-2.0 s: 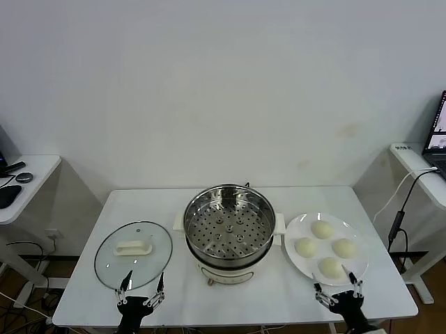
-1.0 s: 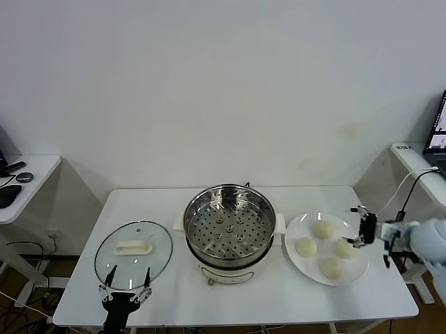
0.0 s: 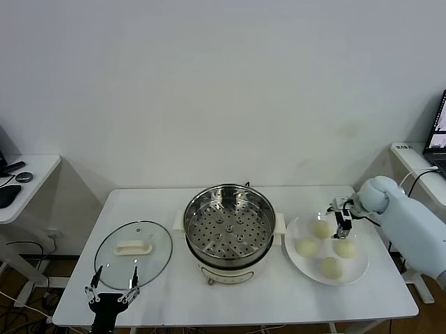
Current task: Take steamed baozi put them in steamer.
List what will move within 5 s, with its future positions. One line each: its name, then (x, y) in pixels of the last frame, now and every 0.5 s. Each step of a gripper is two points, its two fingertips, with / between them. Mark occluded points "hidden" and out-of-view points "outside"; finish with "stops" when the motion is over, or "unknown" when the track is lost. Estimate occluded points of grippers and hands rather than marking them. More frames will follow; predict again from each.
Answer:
white baozi: (322, 230) (322, 230) (322, 227) (317, 208) (292, 188) (252, 200) (228, 207) stops
robot's left gripper: (101, 266)/(135, 267) (97, 268)/(131, 268) (96, 269)/(130, 269) (95, 264)/(129, 265) (90, 255)/(124, 256) (83, 255)/(118, 255) (80, 254)/(116, 253) (80, 254)/(116, 253) (82, 251)/(117, 251) (89, 249)/(123, 250) (88, 251)/(122, 252)
robot's right gripper: (326, 215)/(330, 238) (321, 217)/(325, 239) (320, 220)/(323, 235) (319, 202)/(323, 216) (275, 167)/(281, 181) (226, 195)/(238, 205) (220, 207)/(234, 211) (218, 204)/(236, 209) (224, 187)/(246, 202) (291, 194)/(304, 219) (317, 221)/(325, 246)

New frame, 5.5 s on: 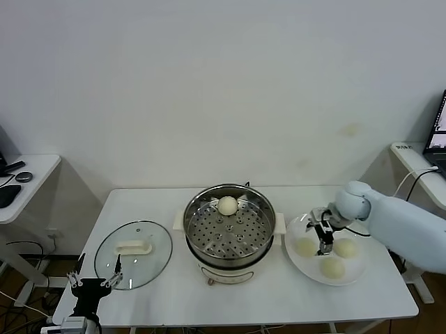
white baozi: (306, 247) (306, 247) (306, 246) (307, 216) (269, 218) (231, 219) (205, 223) stops
robot's left gripper: (84, 254)/(118, 255) (84, 254)/(118, 255) (83, 254)/(118, 254) (87, 249)/(121, 250) (85, 247)/(119, 247) (78, 247)/(113, 246) (76, 248)/(111, 247) (77, 246)/(112, 245) (85, 243)/(119, 244) (85, 245)/(120, 245) (79, 248)/(115, 248)
robot's right gripper: (306, 232)/(314, 255) (302, 236)/(310, 258) (304, 241)/(308, 253) (303, 208)/(307, 221) (255, 183)/(258, 198) (214, 203)/(215, 217) (202, 218)/(204, 232) (206, 207)/(208, 231) (267, 193)/(276, 219) (319, 227)/(330, 254) (332, 247)/(342, 274)

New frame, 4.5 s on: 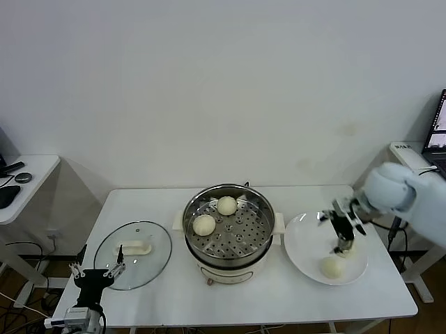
white baozi: (332, 267) (332, 267) (332, 267) (320, 242) (308, 216) (277, 204) (235, 222) (225, 240) stops
robot's left gripper: (85, 245)/(120, 245) (79, 248)/(115, 248) (77, 249)/(112, 248) (75, 249)/(110, 248) (74, 246)/(110, 246) (73, 247)/(109, 246) (64, 249)/(102, 247) (63, 250)/(100, 248) (63, 251)/(100, 248) (69, 244)/(105, 243) (78, 242)/(113, 243)
robot's right gripper: (319, 227)/(330, 254) (332, 247)/(342, 274) (330, 253)/(340, 279) (329, 259)/(335, 274) (324, 233)/(329, 246) (269, 189)/(277, 202) (224, 223)/(237, 231) (219, 241)/(234, 244) (215, 241)/(240, 244) (240, 204)/(264, 218) (315, 200)/(328, 225)

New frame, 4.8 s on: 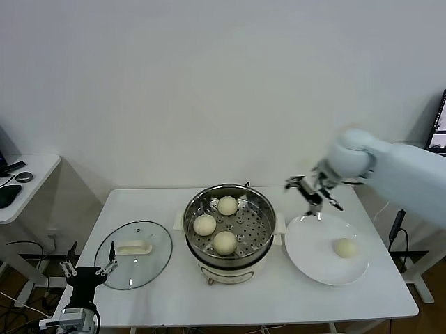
white baozi: (345, 248) (345, 248) (345, 248) (345, 248) (345, 246) (329, 211) (293, 197) (249, 205) (250, 218) (252, 222) (252, 222)
robot's right gripper: (286, 193)/(303, 216) (341, 219)/(351, 244) (349, 235)/(358, 259) (341, 237)/(350, 259) (343, 240)/(347, 253) (339, 216)/(342, 228) (285, 183)/(288, 195) (249, 200)/(251, 212) (251, 215)/(253, 227) (250, 206)/(254, 231) (245, 194)/(244, 220)

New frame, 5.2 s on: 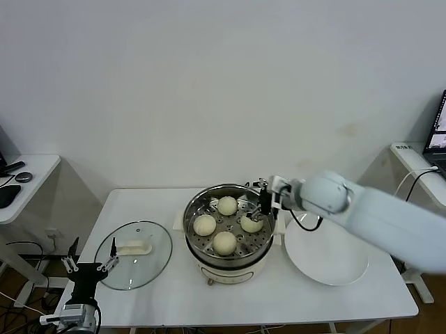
glass lid with cream handle: (133, 255) (133, 255) (133, 255) (133, 255) (133, 255) (133, 255) (131, 254) (119, 243) (135, 234) (171, 228) (207, 222)
robot's left gripper: (77, 238)/(113, 238) (86, 241)/(120, 242) (87, 243)/(120, 248) (109, 243)/(125, 258) (121, 233)/(128, 249) (127, 227)/(131, 240) (129, 229)/(130, 233) (116, 222)/(117, 224) (115, 194)/(116, 196) (173, 186)/(174, 189) (210, 188)/(210, 191)
robot's right gripper: (248, 187)/(241, 213) (274, 168)/(253, 189) (347, 199)/(316, 206) (402, 253)/(366, 252) (394, 275)/(359, 274) (377, 280)/(344, 281) (360, 281)/(329, 282) (345, 280)/(315, 283) (334, 278)/(305, 283) (326, 277)/(298, 282) (320, 278)/(293, 284)

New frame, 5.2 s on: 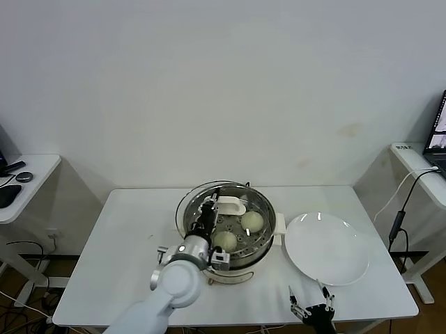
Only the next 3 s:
robot's left gripper: (218, 189)/(218, 192) (225, 188)/(225, 191) (224, 191)/(224, 194) (228, 193)/(228, 196) (226, 192)/(227, 201) (213, 199)/(225, 221) (155, 234)/(186, 246)

